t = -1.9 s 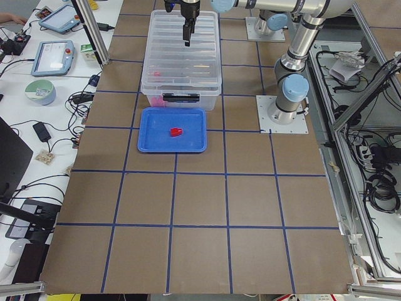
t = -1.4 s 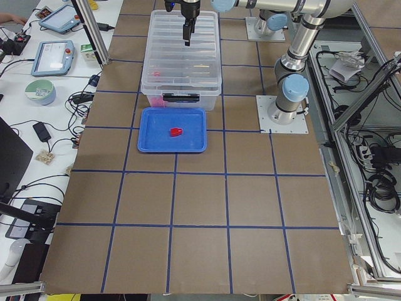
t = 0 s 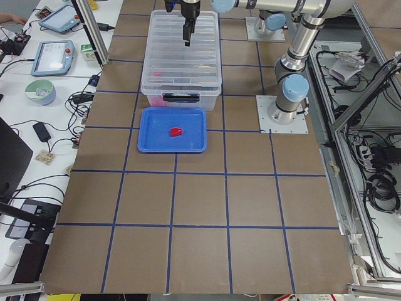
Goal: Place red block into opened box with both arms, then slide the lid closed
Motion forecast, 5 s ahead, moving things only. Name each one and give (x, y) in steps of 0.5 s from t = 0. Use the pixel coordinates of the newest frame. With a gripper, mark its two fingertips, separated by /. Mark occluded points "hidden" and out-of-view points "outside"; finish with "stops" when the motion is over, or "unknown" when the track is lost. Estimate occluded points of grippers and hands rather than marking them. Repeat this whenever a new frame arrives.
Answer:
clear ribbed plastic lid: (182, 51) (183, 41) (184, 32) (184, 24) stops
robot's right gripper: (184, 16)/(184, 8) (185, 14)/(185, 4) (185, 6)/outside outside outside outside outside outside stops

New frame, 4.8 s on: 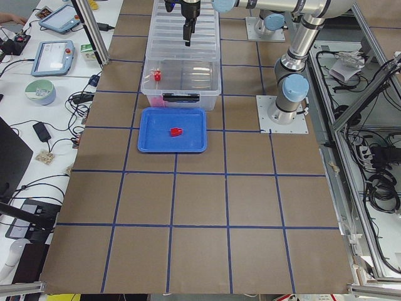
red block: (176, 132) (176, 132) (176, 132) (176, 132) (176, 132) (176, 132) (176, 132) (173, 116) (171, 101) (175, 93) (179, 85)
robot's left gripper: (188, 46)/(192, 34) (186, 50)/(190, 37) (180, 88)/(181, 73) (175, 123)/(175, 107) (177, 134)/(175, 119) (176, 139)/(172, 125) (175, 136)/(173, 130) (172, 130)/(171, 124) (168, 101)/(167, 95) (172, 82)/(173, 77) (178, 84)/(179, 79)

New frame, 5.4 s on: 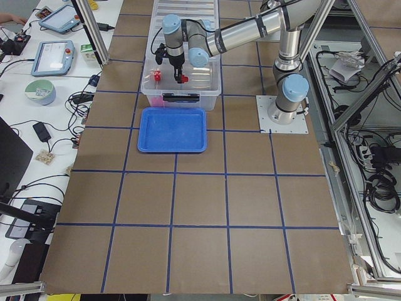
red block: (182, 79) (186, 83) (189, 87) hidden hidden hidden hidden hidden hidden hidden hidden
clear ribbed plastic lid: (184, 22) (184, 22) (184, 22) (184, 22) (184, 22) (184, 22) (184, 22) (184, 23) (184, 34) (183, 41) (182, 49)
robot's left gripper: (183, 85)/(183, 81) (186, 89)/(186, 85) (188, 92)/(188, 87) (188, 96)/(188, 88) (184, 97)/(184, 85) (181, 74)/(181, 62) (183, 47)/(183, 35) (184, 45)/(185, 32) stops
robot's right gripper: outside outside outside outside outside outside outside outside (189, 3)/outside (187, 9)/(187, 2) (186, 13)/(186, 6)

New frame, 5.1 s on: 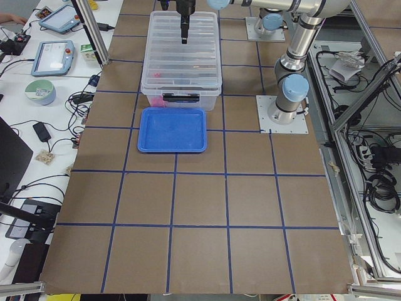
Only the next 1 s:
robot's right gripper: (186, 14)/(186, 6) (182, 3)/outside outside

